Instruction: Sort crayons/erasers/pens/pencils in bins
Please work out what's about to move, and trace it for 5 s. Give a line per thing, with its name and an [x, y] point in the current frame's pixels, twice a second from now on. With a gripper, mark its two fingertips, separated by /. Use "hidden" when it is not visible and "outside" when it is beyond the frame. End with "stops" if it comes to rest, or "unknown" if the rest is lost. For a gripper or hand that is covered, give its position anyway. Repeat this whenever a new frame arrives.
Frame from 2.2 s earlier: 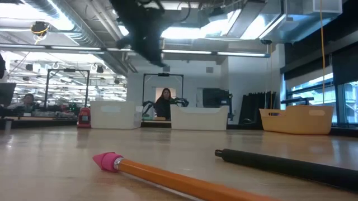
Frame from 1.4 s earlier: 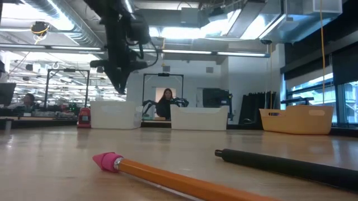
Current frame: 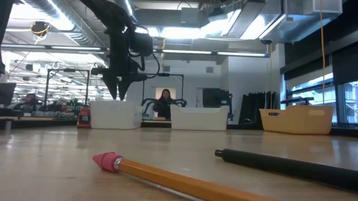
robot's left gripper: [116, 99]/[121, 100] [127, 57]/[131, 55] [108, 19]/[109, 12] outside outside outside outside outside stops
robot's right gripper: [221, 1]/[221, 1] outside outside outside outside [255, 5]/[259, 20] [279, 87]/[284, 97] [267, 155]/[274, 156] [251, 150]/[260, 153] [238, 151]/[249, 153] [240, 173]/[250, 172]

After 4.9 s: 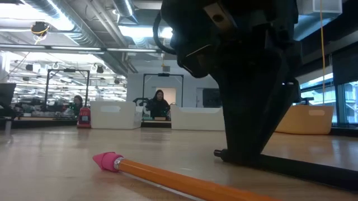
black pen: [294, 167] [295, 141] [296, 115] [296, 99] hidden [281, 148] stops
robot's right gripper: [240, 172]/[250, 172] [244, 174]/[248, 174] [247, 158]/[250, 159] [251, 54]/[252, 57] outside outside outside outside outside outside [212, 62]/[215, 68]

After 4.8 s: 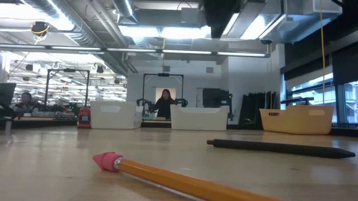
black pen: [281, 148] [281, 148] [281, 148] [281, 148] [281, 148] [280, 148] [272, 145] [257, 132] [259, 80] [271, 6] hidden
robot's right gripper: [213, 28]/[217, 38] [219, 103]/[221, 104] [213, 123]/[216, 120] [248, 138]/[245, 132] [236, 146]/[235, 140] [240, 162]/[236, 156] [235, 158]/[234, 157] [232, 149]/[231, 148] [222, 79]/[221, 81] [249, 2]/[249, 7] outside

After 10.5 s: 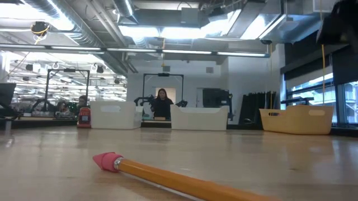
red crayon: hidden hidden hidden hidden hidden hidden [342, 113] [295, 88] [216, 47] [168, 42] [144, 46]
robot's right gripper: outside outside outside outside outside outside outside [273, 80]/[273, 81] [210, 44]/[212, 47] [163, 36]/[165, 38] [142, 40]/[144, 41]

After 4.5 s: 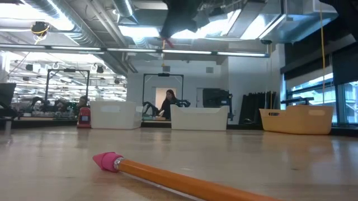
red crayon: [168, 42] [144, 46] [129, 80] [125, 97] [124, 102] hidden hidden hidden hidden hidden hidden
robot's left gripper: outside outside outside outside [124, 0]/outside [125, 0]/outside [125, 0]/outside [123, 1]/outside outside outside outside
robot's right gripper: [163, 36]/[165, 38] [142, 40]/[144, 41] [126, 78]/[128, 79] [125, 88]/[127, 88] [124, 96]/[126, 96] [123, 96]/[125, 97] [122, 97]/[127, 97] [126, 92]/[132, 93] [168, 39]/[166, 45] outside outside

